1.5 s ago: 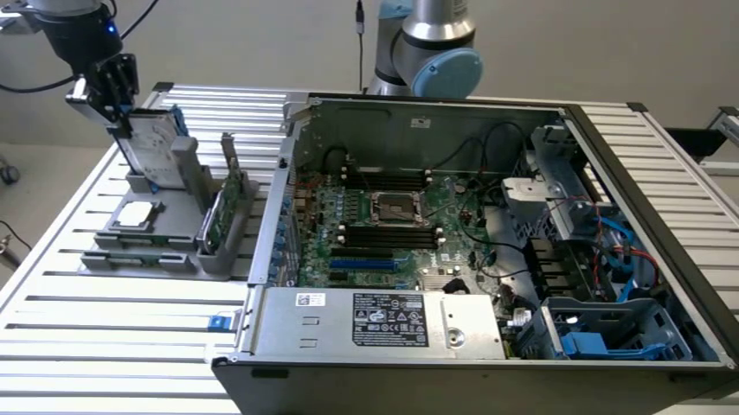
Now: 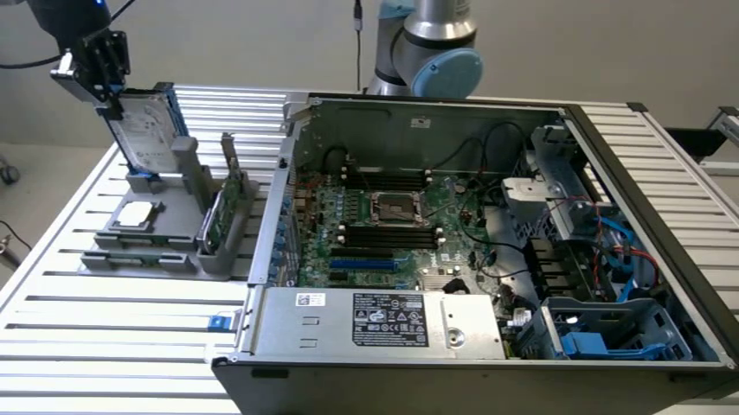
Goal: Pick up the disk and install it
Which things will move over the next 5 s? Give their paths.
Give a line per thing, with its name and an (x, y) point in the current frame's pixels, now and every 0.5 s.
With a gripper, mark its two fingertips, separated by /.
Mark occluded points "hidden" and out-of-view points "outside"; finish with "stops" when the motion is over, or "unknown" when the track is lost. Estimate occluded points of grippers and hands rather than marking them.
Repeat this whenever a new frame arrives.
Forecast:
hard disk in blue caddy: (148, 131) (144, 121) (141, 109) (141, 98) (141, 86) (141, 74) (143, 63) (153, 58) (163, 52) (173, 46) (186, 46)
gripper: (126, 112)/(119, 121) (120, 100)/(113, 109) (114, 89)/(107, 98) (110, 81)/(102, 89) (105, 68)/(97, 76) (107, 52)/(98, 60) (111, 37)/(102, 45) (116, 24)/(108, 32) (126, 16)/(117, 24) (140, 12)/(132, 20) (156, 9)/(148, 18)

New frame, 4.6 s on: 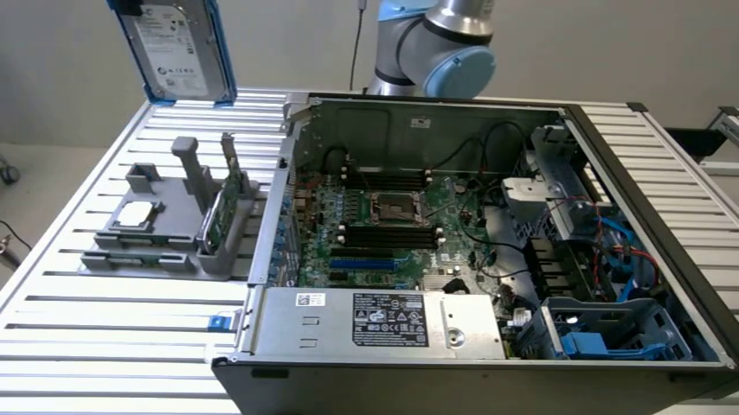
hard disk in blue caddy: (176, 45) (189, 46) (201, 47) (214, 48) (227, 50) (241, 52) (256, 54) (273, 58) (294, 61) (315, 64) (337, 67)
gripper: (143, 12)/(135, 20) (159, 9)/(151, 18) (170, 10)/(162, 19) (182, 11)/(175, 20) (195, 13)/(188, 22) (208, 16)/(201, 26) (223, 19)/(217, 29) (240, 23)/(234, 33) (259, 26)/(254, 37) (279, 30)/(275, 41) (301, 34)/(298, 45)

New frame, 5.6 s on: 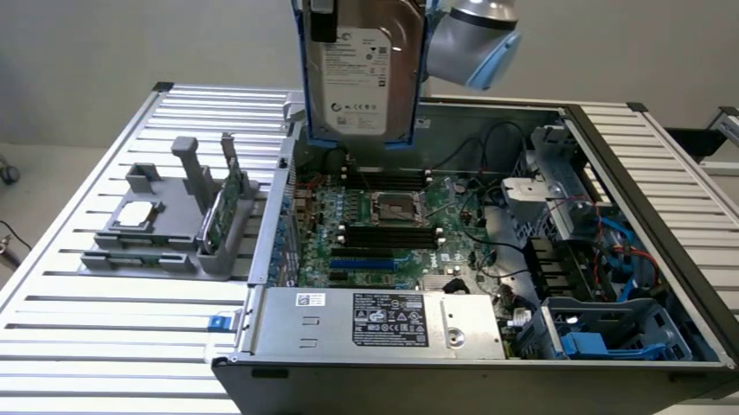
hard disk in blue caddy: (364, 70) (388, 75) (414, 79) (440, 83) (467, 89) (494, 95) (521, 101) (545, 108) (567, 118) (588, 126) (608, 134)
gripper: (329, 38)/(327, 50) (353, 42)/(352, 55) (377, 47)/(378, 60) (403, 52)/(405, 66) (429, 58)/(433, 72) (456, 64)/(461, 79) (481, 71)/(487, 86) (504, 79)/(512, 95) (525, 87)/(534, 104) (545, 95)/(555, 113) (564, 104)/(576, 123)

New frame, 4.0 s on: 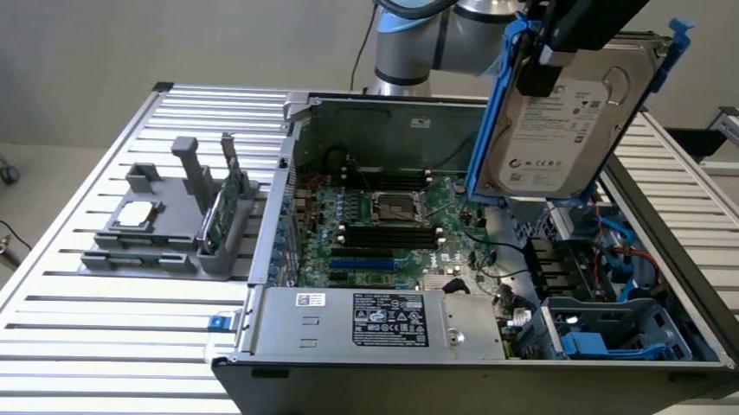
hard disk in blue caddy: (567, 118) (588, 126) (608, 134) (626, 144) (640, 153) (652, 162) (662, 170) (670, 178) (675, 187) (678, 196) (674, 207)
gripper: (525, 87)/(534, 104) (545, 95)/(555, 113) (564, 104)/(576, 123) (582, 113)/(595, 133) (600, 121)/(615, 142) (619, 129)/(635, 151) (635, 136)/(653, 159) (645, 145)/(663, 169) (652, 155)/(671, 179) (659, 164)/(678, 188) (654, 174)/(673, 198)

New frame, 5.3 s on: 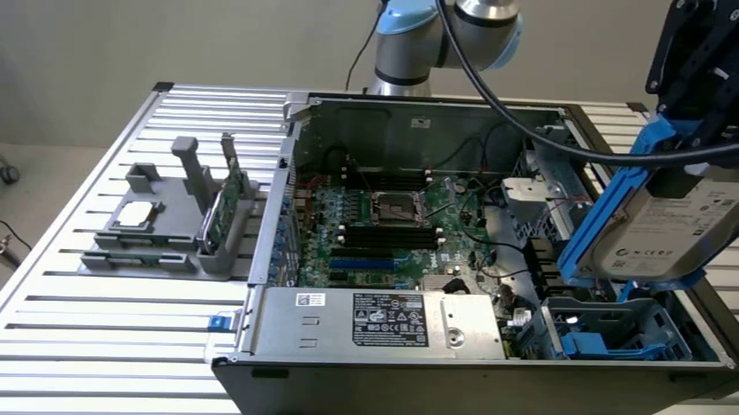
hard disk in blue caddy: (670, 213) (662, 223) (658, 230) (657, 234) (657, 239) (656, 243) (656, 246) (655, 247) stops
gripper: (650, 180)/(668, 205) (645, 191)/(661, 215) (642, 202)/(659, 226) (646, 213)/(663, 239) (644, 216)/(661, 241) (644, 216)/(661, 242) (644, 216)/(661, 242) (644, 216)/(661, 242) (645, 217)/(661, 242) (642, 221)/(658, 246) (641, 223)/(658, 248)

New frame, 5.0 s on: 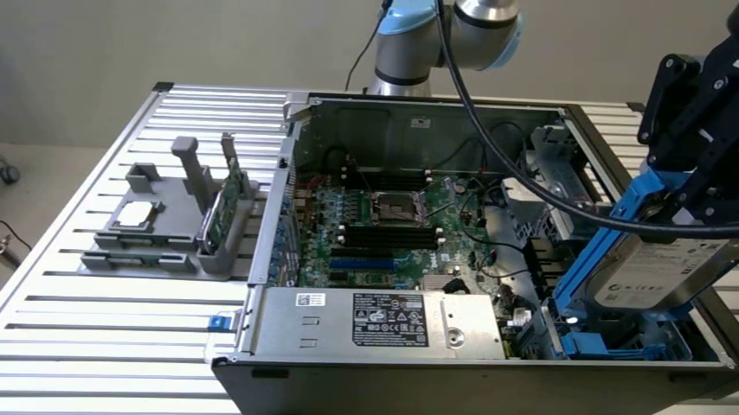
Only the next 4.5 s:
hard disk in blue caddy: (654, 252) (654, 253) (654, 254) (655, 256) (653, 258) (651, 261) (649, 263) (647, 266) stops
gripper: (641, 223)/(658, 248) (641, 224)/(657, 249) (641, 225)/(658, 250) (643, 226)/(659, 252) (641, 228)/(658, 254) (640, 231)/(656, 256) (638, 233)/(654, 259) (636, 236)/(652, 261) (634, 238)/(649, 264) (632, 241)/(647, 266)

